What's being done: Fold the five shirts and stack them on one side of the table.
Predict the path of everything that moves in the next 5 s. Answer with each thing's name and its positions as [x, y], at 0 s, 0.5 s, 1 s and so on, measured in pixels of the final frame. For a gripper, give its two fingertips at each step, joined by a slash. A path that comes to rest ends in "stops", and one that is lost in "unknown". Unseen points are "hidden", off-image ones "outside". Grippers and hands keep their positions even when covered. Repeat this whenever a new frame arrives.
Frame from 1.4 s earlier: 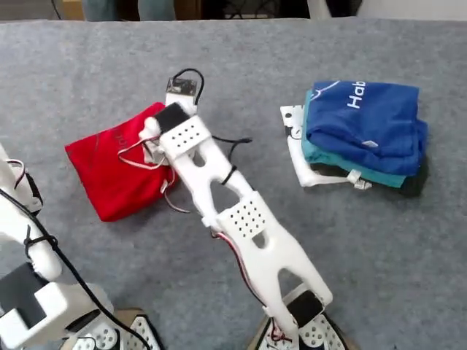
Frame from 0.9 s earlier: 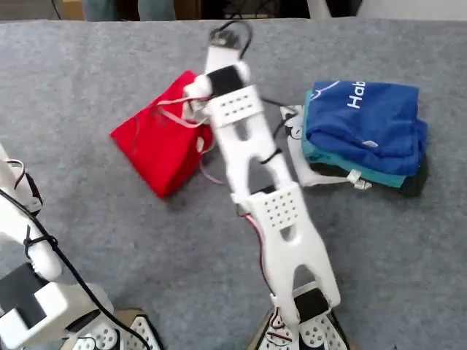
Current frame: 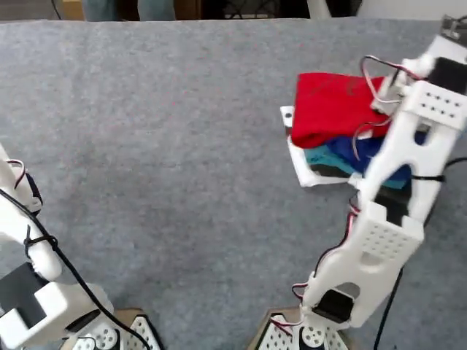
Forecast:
red folded shirt: [345, 109] [356, 108] [323, 115] stops
left gripper: [18, 192]/[23, 191] [18, 192]/[23, 191] [18, 192]/[24, 191] [21, 190]/[27, 188] [71, 191]/[77, 191] [83, 214]/[89, 215] [95, 238]/[101, 238] stops
right gripper: [377, 107]/[380, 112] [391, 114]/[398, 120] [397, 109]/[408, 120] [382, 106]/[396, 114] [367, 169]/[379, 173] [339, 202]/[348, 203] [310, 235]/[317, 233] [310, 241]/[316, 240] stops

